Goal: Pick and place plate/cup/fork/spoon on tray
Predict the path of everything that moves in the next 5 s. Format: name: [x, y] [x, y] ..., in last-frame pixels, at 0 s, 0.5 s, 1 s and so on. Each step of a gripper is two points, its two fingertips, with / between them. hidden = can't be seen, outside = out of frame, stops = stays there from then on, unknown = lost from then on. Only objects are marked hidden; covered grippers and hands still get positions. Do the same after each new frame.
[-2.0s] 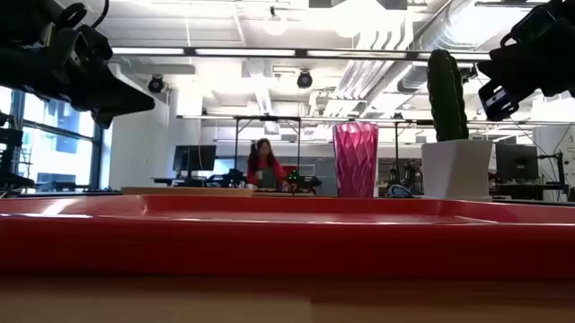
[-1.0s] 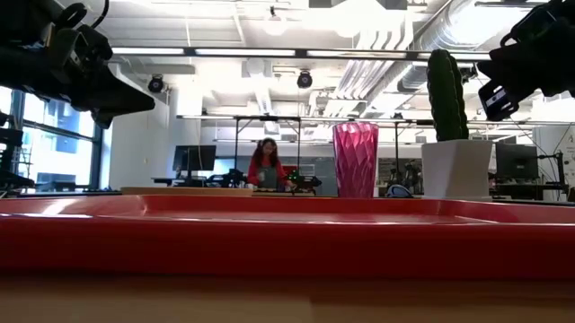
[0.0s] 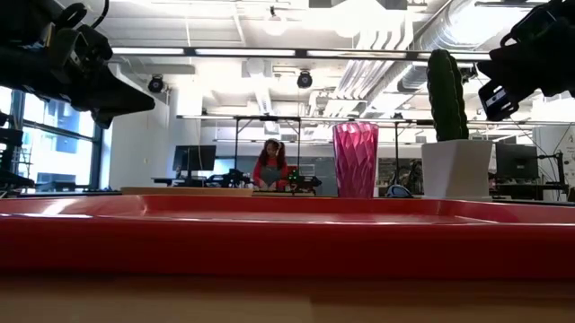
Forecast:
robot's left gripper: [154, 106]/[153, 103] [154, 106]/[153, 103] [154, 106]/[153, 103] [156, 98]/[156, 93] [156, 97]/[156, 91] [156, 98]/[156, 92] [161, 87]/[161, 74] [169, 23]/[169, 12] [201, 46]/[203, 41] [209, 104]/[210, 102] [207, 153]/[209, 151]
robot's right gripper: [491, 58]/[481, 66] [491, 58]/[481, 66] [491, 58]/[481, 66] [491, 58]/[481, 66] [490, 58]/[480, 67] [489, 58]/[480, 68] [473, 54]/[466, 64] [462, 25]/[457, 35] outside/[465, 4] stops

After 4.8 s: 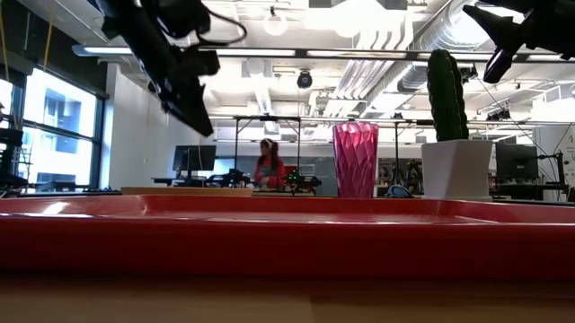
peach plastic plate: [187, 194] [187, 194] [187, 194] [187, 194] [181, 194] [190, 176] [224, 132] [252, 80] [273, 49] [295, 77] [318, 127]
robot's left gripper: [209, 136]/[211, 135] [203, 167]/[207, 166] [200, 181]/[203, 180] [194, 196]/[197, 197] [196, 198]/[196, 198] [207, 166]/[207, 166] [210, 116]/[210, 116] [223, 46]/[223, 46] [242, 12]/[242, 12] [242, 66]/[242, 66] [222, 122]/[222, 122]
robot's right gripper: outside/[465, 4] outside/[463, 10] [464, 8]/[459, 18] [463, 8]/[459, 18] [463, 10]/[458, 20] [459, 18]/[455, 27] [455, 28]/[452, 37] [453, 32]/[451, 41] [451, 40]/[449, 48] [448, 52]/[446, 61] [447, 60]/[446, 69]

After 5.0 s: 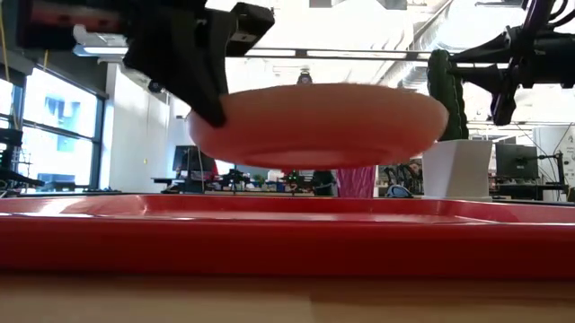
peach plastic plate: [318, 127] [312, 161] [309, 181] [307, 189] [305, 199] stops
robot's left gripper: [222, 122]/[222, 122] [198, 158]/[198, 158] [169, 171]/[168, 171] [172, 178]/[166, 179] [171, 187]/[159, 188] [208, 122]/[199, 122] [197, 105]/[192, 105] [210, 55]/[209, 55] [194, 57]/[194, 56] [190, 66]/[191, 66] [189, 69]/[190, 69]
robot's right gripper: [447, 60]/[446, 69] [447, 63]/[445, 71] [447, 64]/[445, 72] [447, 63]/[445, 72] [447, 62]/[445, 71] [450, 46]/[447, 55] outside outside outside [368, 22]/[373, 31] [341, 76]/[348, 83]

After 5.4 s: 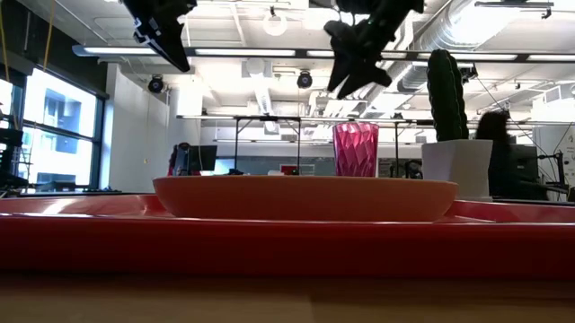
pink faceted cup: [356, 161] [356, 161] [356, 161] [360, 154] [349, 117] [361, 85] [379, 58] [397, 50] [414, 56] [434, 71] [450, 113]
robot's left gripper: [187, 71]/[189, 71] [187, 73]/[188, 73] [187, 73]/[188, 73] [187, 73]/[188, 73] [188, 73]/[189, 72] [188, 73]/[189, 72] [186, 74]/[191, 71] [187, 74]/[194, 69] [177, 78]/[184, 73] stops
robot's right gripper: [327, 93]/[335, 100] [333, 124]/[342, 129] [342, 132]/[345, 134] [346, 129]/[346, 129] [336, 83]/[336, 83] [343, 28]/[343, 28] [376, 9]/[376, 9] outside outside [440, 18]/[440, 18] [442, 66]/[442, 66]

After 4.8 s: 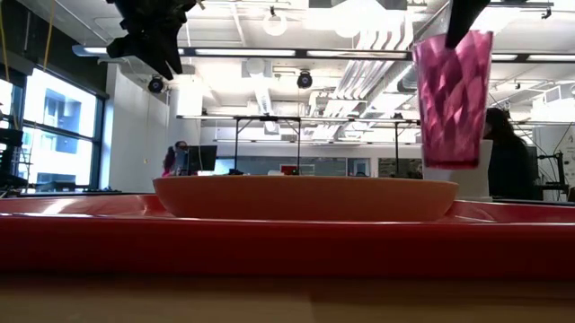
pink faceted cup: [452, 100] [447, 134] [429, 143] [434, 144] stops
robot's left gripper: [173, 80]/[180, 75] [173, 80]/[180, 75] [173, 80]/[180, 75] [173, 80]/[180, 75] [173, 80]/[180, 75] [173, 80]/[180, 75] [155, 72]/[162, 66] [109, 66]/[120, 60] [47, 88]/[62, 85] outside/[14, 103] outside
robot's right gripper: [450, 50]/[450, 50] [440, 80]/[440, 80] [422, 90]/[422, 90] [427, 91]/[427, 91] [428, 89]/[427, 92] [418, 72]/[418, 77] outside/[359, 3] [346, 4]/[350, 8] [351, 8]/[353, 12] stops

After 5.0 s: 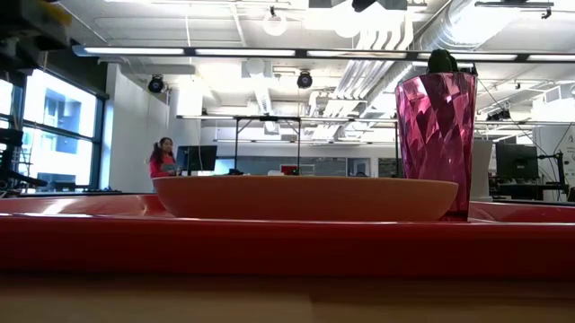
red-handled fork: hidden hidden hidden hidden hidden [25, 140] [61, 128] [84, 139] [78, 171] [81, 193] [83, 212]
robot's left gripper: outside outside outside outside outside outside [113, 123]/[114, 122] [132, 137]/[133, 137] [127, 172]/[128, 172] [110, 200]/[111, 200] [102, 211]/[103, 211]

